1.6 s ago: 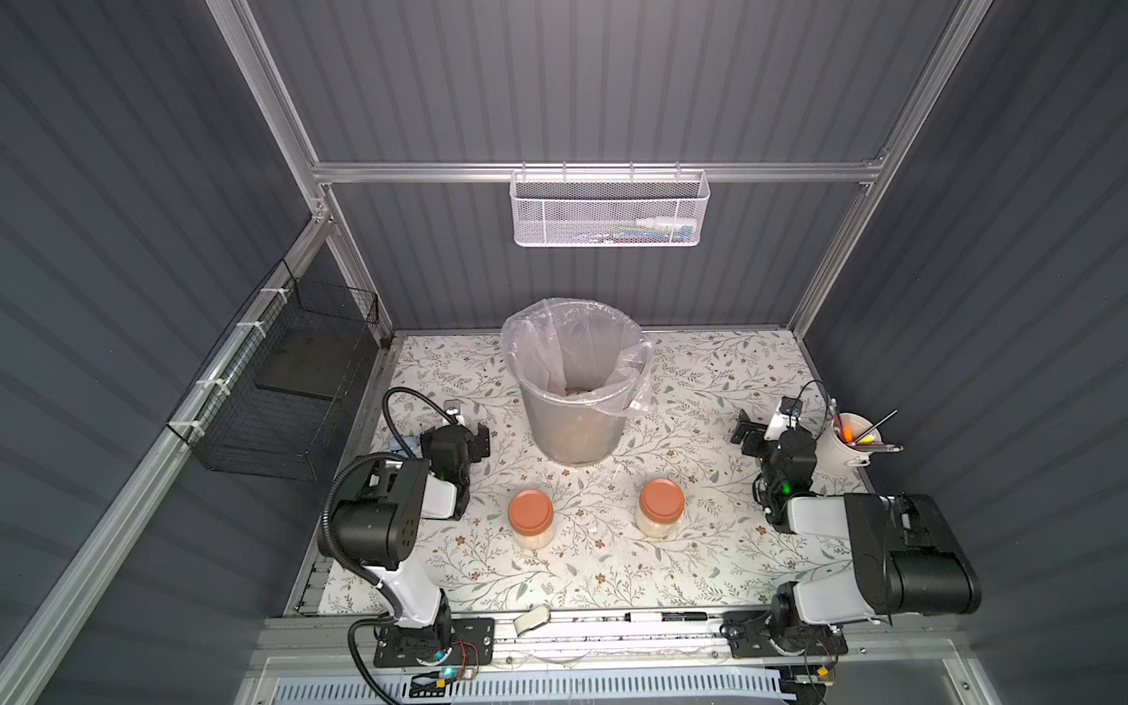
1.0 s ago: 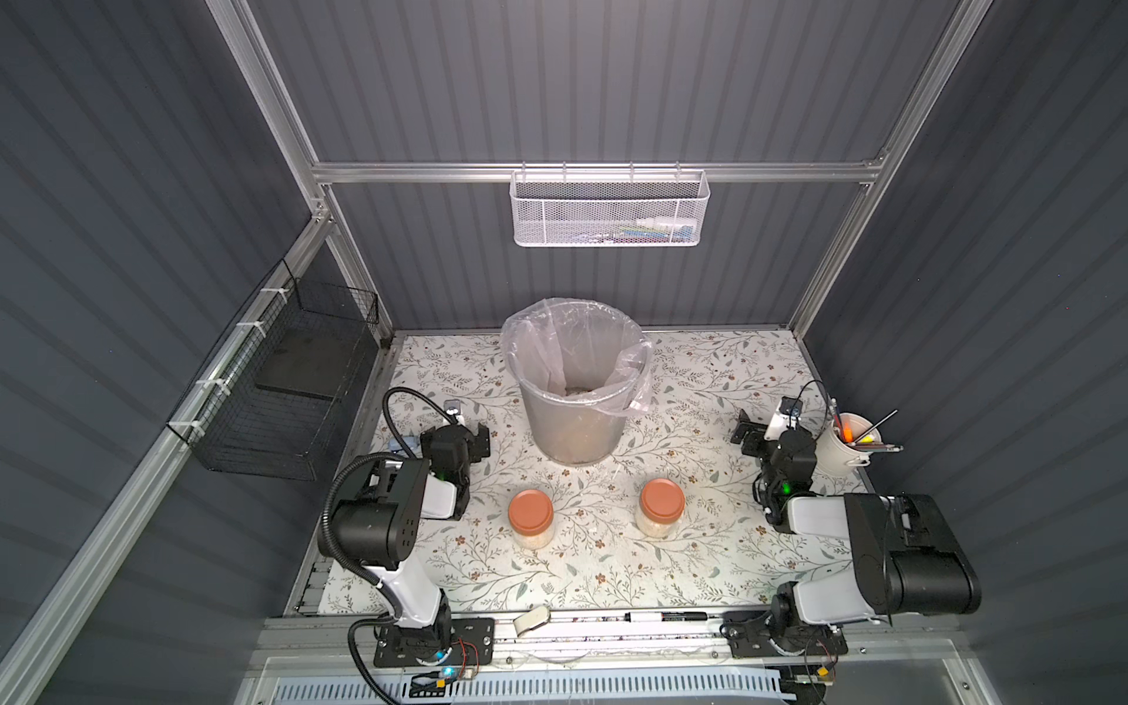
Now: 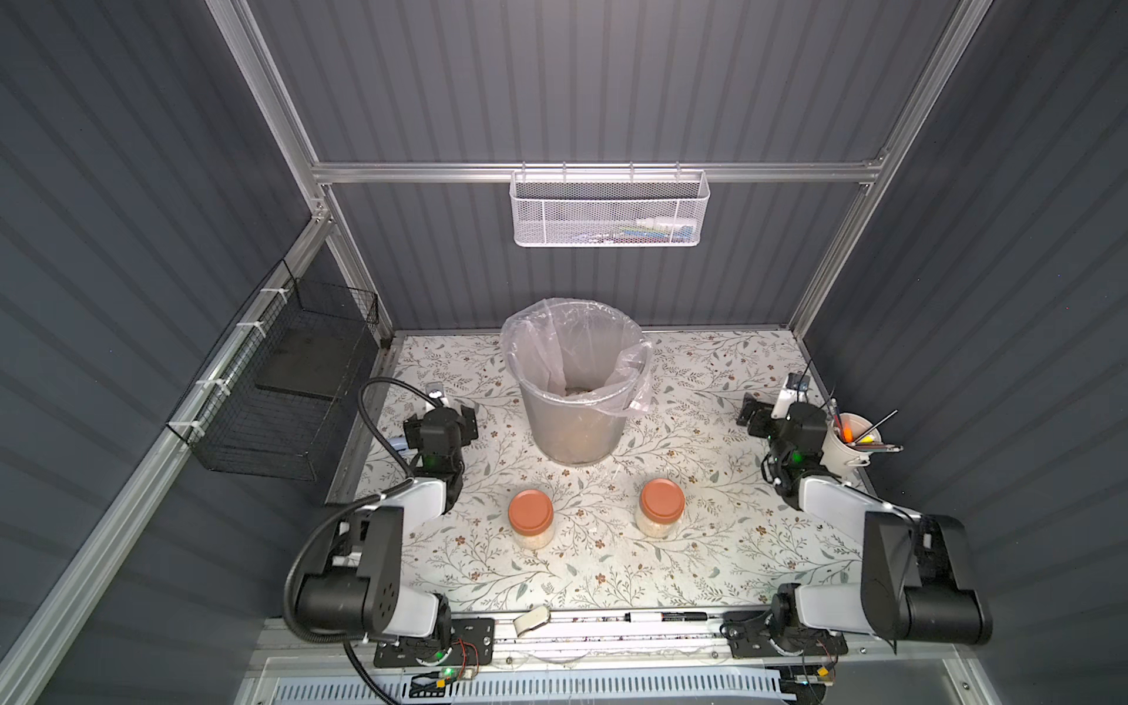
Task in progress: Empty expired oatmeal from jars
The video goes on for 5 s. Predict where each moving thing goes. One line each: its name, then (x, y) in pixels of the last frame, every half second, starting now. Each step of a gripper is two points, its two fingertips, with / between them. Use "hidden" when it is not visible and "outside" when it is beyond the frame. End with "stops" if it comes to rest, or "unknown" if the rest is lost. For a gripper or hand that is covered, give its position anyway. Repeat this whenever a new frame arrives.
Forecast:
clear oatmeal jar: (532, 523) (532, 523) (532, 523) (532, 523) (532, 523) (532, 523) (531, 523) (529, 522) (530, 520) (538, 514) (568, 487)
orange jar lid: (530, 511) (530, 511) (530, 511) (530, 511) (530, 511) (530, 511) (529, 510) (527, 509) (529, 509) (538, 502) (570, 472)
left gripper: (437, 409)/(471, 409) (472, 435)/(491, 446) (507, 462)/(511, 482) (533, 488)/(532, 515) (531, 504)/(554, 524) (515, 513)/(560, 524) (502, 520)/(554, 526) (501, 522)/(552, 526) (505, 521)/(552, 526) (515, 514)/(560, 524) (551, 483)/(587, 502)
right gripper: (737, 423)/(745, 398) (723, 418)/(726, 393) (710, 414)/(706, 387) (698, 409)/(689, 381) (695, 406)/(686, 380) (695, 409)/(686, 382) (690, 411)/(681, 384) (686, 412)/(675, 386) (684, 419)/(673, 393) (684, 427)/(673, 401) (692, 440)/(668, 412)

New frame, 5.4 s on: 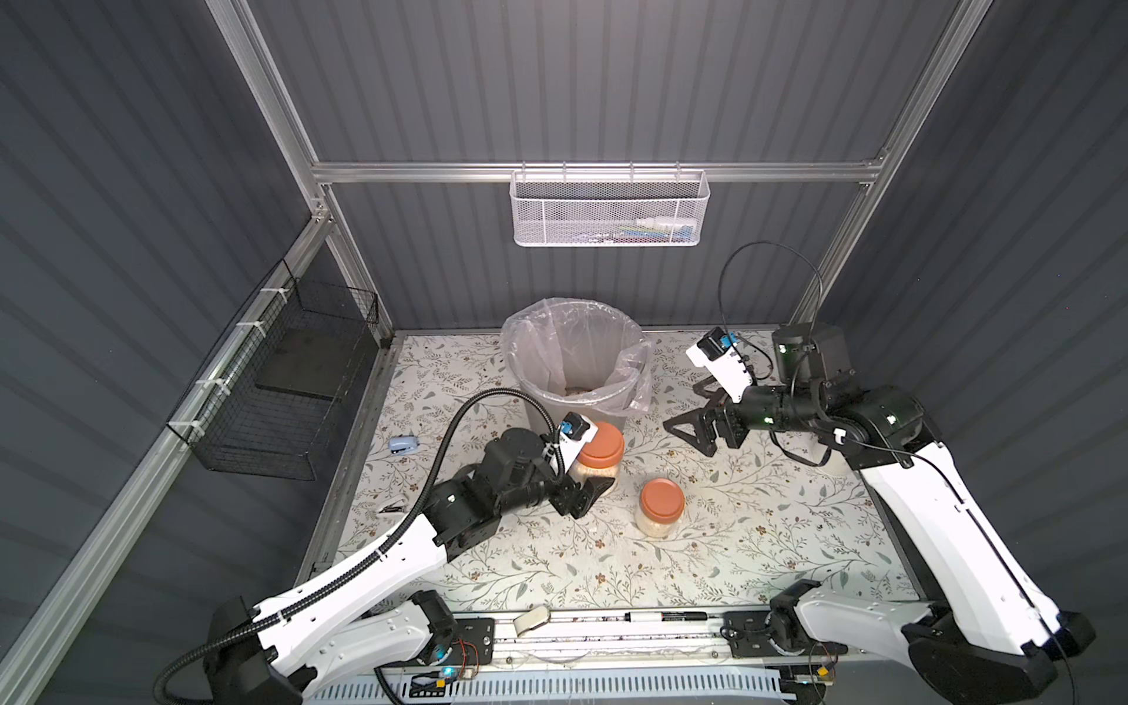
clear oatmeal jar: (596, 460) (619, 464) (628, 464) (624, 459) (621, 456) (617, 456) (617, 454) (626, 451) (641, 434) (629, 414) (617, 417)
orange jar lid: (599, 442) (622, 444) (629, 442) (627, 437) (625, 434) (622, 434) (622, 429) (631, 427) (652, 409) (647, 390) (635, 397)
left gripper: (585, 453)/(613, 481) (608, 453)/(633, 483) (617, 451)/(641, 481) (616, 448)/(639, 475) (614, 445)/(636, 472) (612, 444)/(633, 472) (610, 441)/(631, 466) (612, 432)/(633, 455) (610, 432)/(629, 458) (613, 432)/(634, 462) (618, 422)/(639, 453)
right gripper: (702, 453)/(663, 423) (666, 464)/(626, 441) (649, 464)/(613, 442) (644, 460)/(612, 440) (638, 458)/(610, 439) (631, 458)/(606, 441) (624, 452)/(605, 436) (624, 448)/(613, 430) (631, 421)/(649, 404) (622, 402)/(647, 384) (612, 409)/(637, 392)

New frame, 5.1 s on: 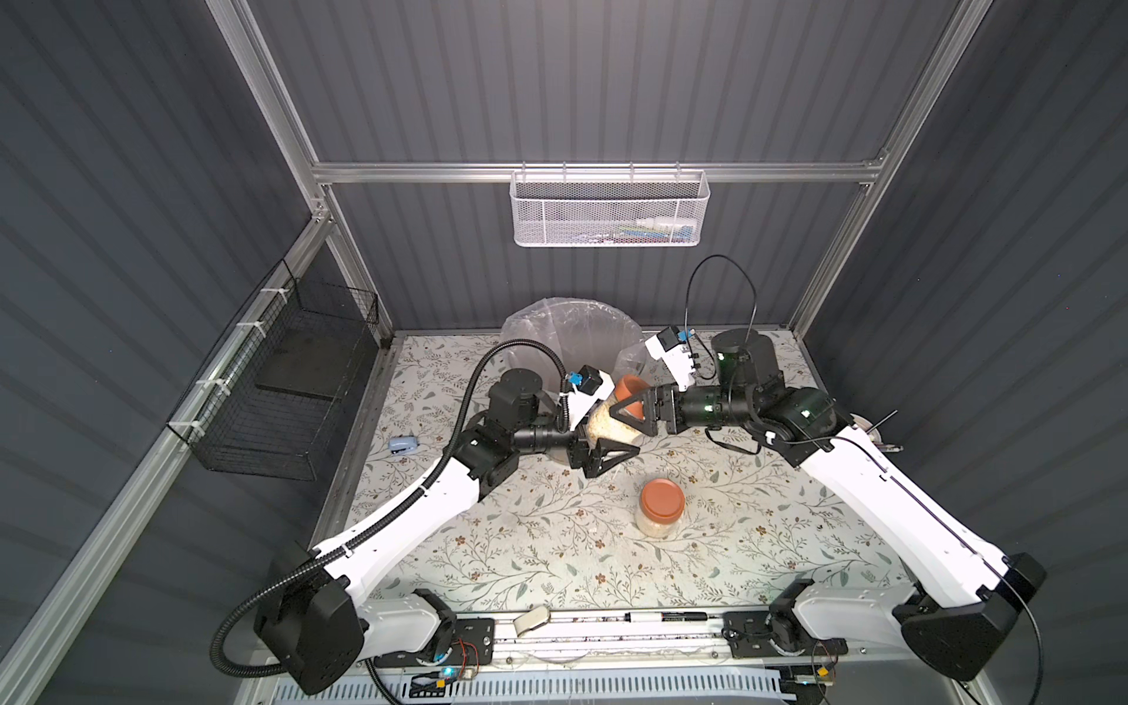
orange jar lid: (633, 398) (633, 399) (641, 408) (638, 415) (641, 425) (638, 420) (639, 415) (637, 410) (634, 405) (635, 408) (643, 419)
right gripper: (610, 411)/(634, 393) (610, 410)/(635, 394) (619, 396)/(647, 409) (622, 413)/(647, 408) (622, 414)/(648, 417) (622, 424)/(645, 408) (620, 423)/(645, 404) (621, 424)/(646, 396) (624, 423)/(643, 391) (619, 413)/(647, 397) (626, 414)/(649, 402)

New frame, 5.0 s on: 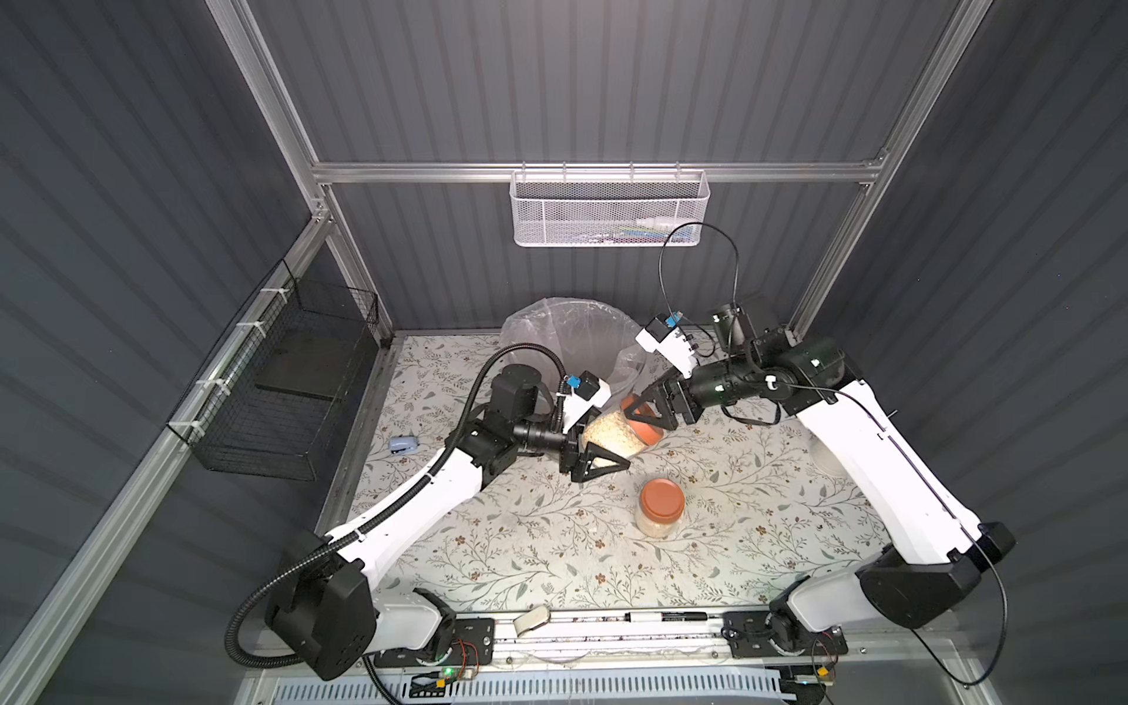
right gripper: (626, 414)/(649, 402) (625, 408)/(651, 409) (623, 403)/(653, 415) (620, 402)/(657, 418) (623, 401)/(660, 417) (620, 408)/(659, 422) (622, 413)/(657, 419) (628, 424)/(653, 406) (636, 424)/(655, 388) (639, 401)/(662, 374) (630, 400)/(662, 396)

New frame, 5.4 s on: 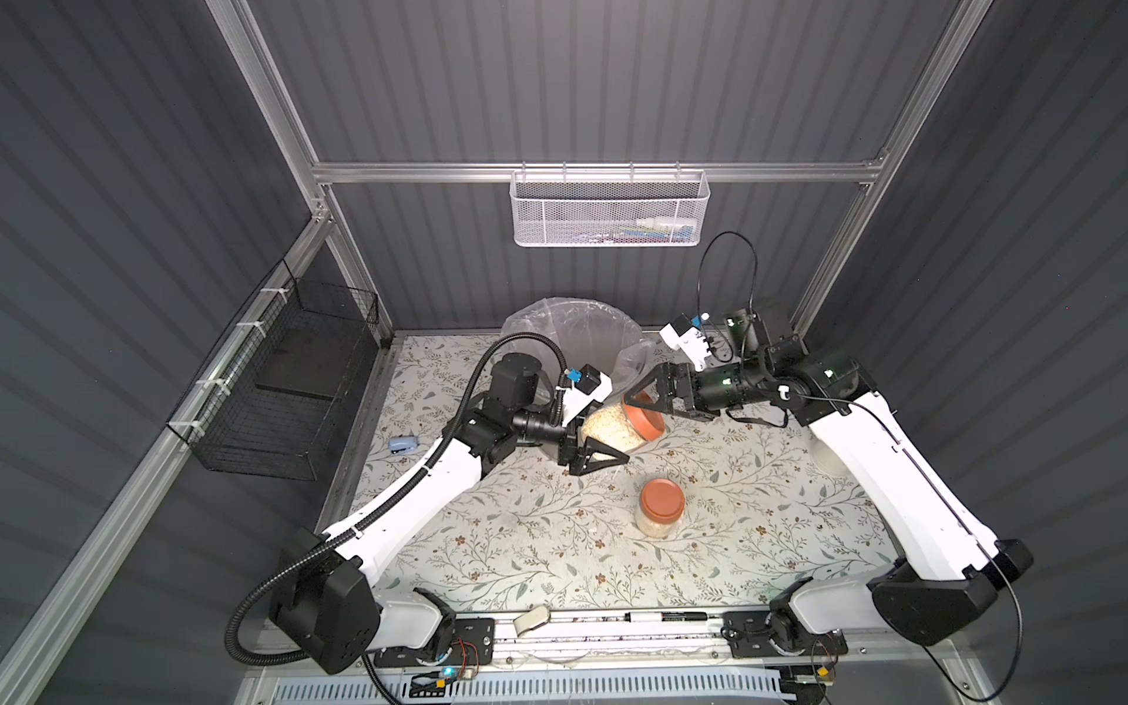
right gripper: (622, 398)/(661, 414) (621, 405)/(660, 417) (630, 425)/(656, 410) (636, 428)/(649, 389) (641, 433)/(650, 386) (650, 414)/(669, 373) (645, 385)/(677, 394) (629, 387)/(666, 407) (623, 397)/(663, 416) stops

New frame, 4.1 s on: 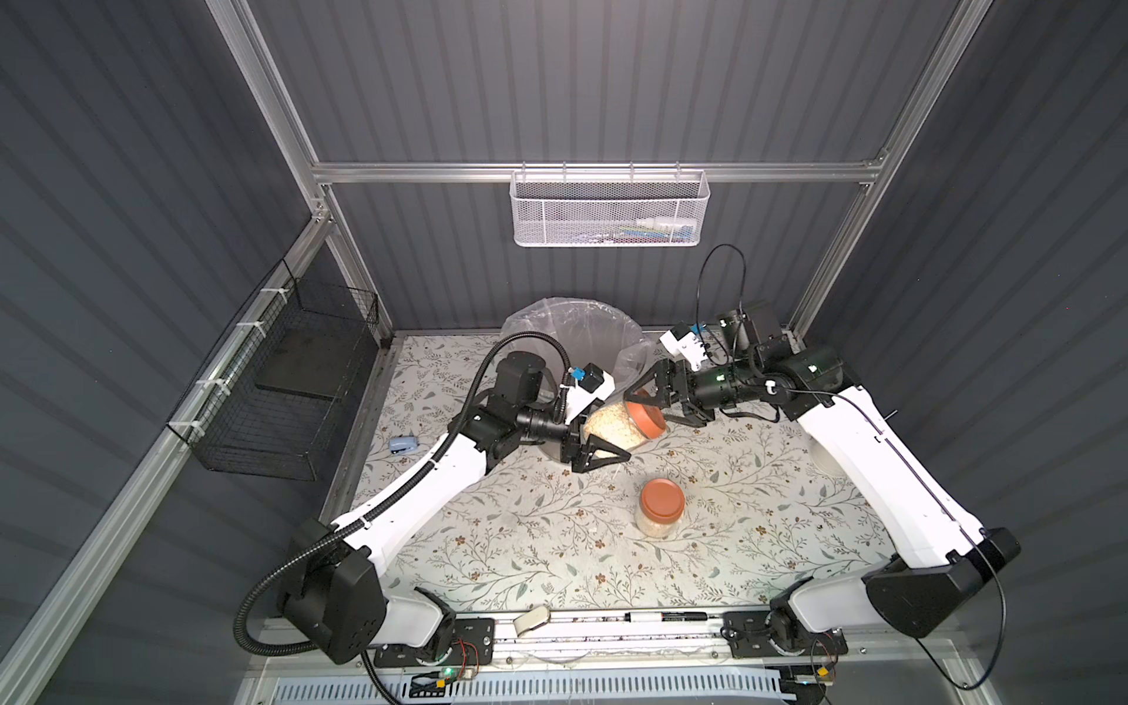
clear oatmeal jar: (619, 425) (618, 423) (617, 421) (618, 422) (619, 420) (611, 390) (596, 353) (587, 359) (583, 368) (590, 377) hidden
orange jar lid: (645, 414) (644, 413) (643, 412) (645, 412) (662, 394) (690, 388) (702, 424) (707, 437) (709, 446) (704, 445) (699, 444)
left gripper: (615, 425)/(631, 456) (614, 424)/(630, 456) (613, 423)/(629, 455) (614, 424)/(629, 456) (614, 422)/(629, 455) (606, 392)/(622, 426) (594, 354)/(607, 386) (591, 353)/(592, 382) (592, 357)/(582, 381) (596, 367)/(581, 386) (591, 369)/(575, 387)
right gripper: (622, 398)/(663, 418) (621, 401)/(663, 421) (620, 404)/(663, 425) (626, 412)/(659, 413) (645, 402)/(672, 383) (673, 394)/(697, 375) (684, 425)/(704, 411) (688, 435)/(704, 420) (690, 442)/(704, 426) (685, 441)/(699, 424) (679, 441)/(694, 422)

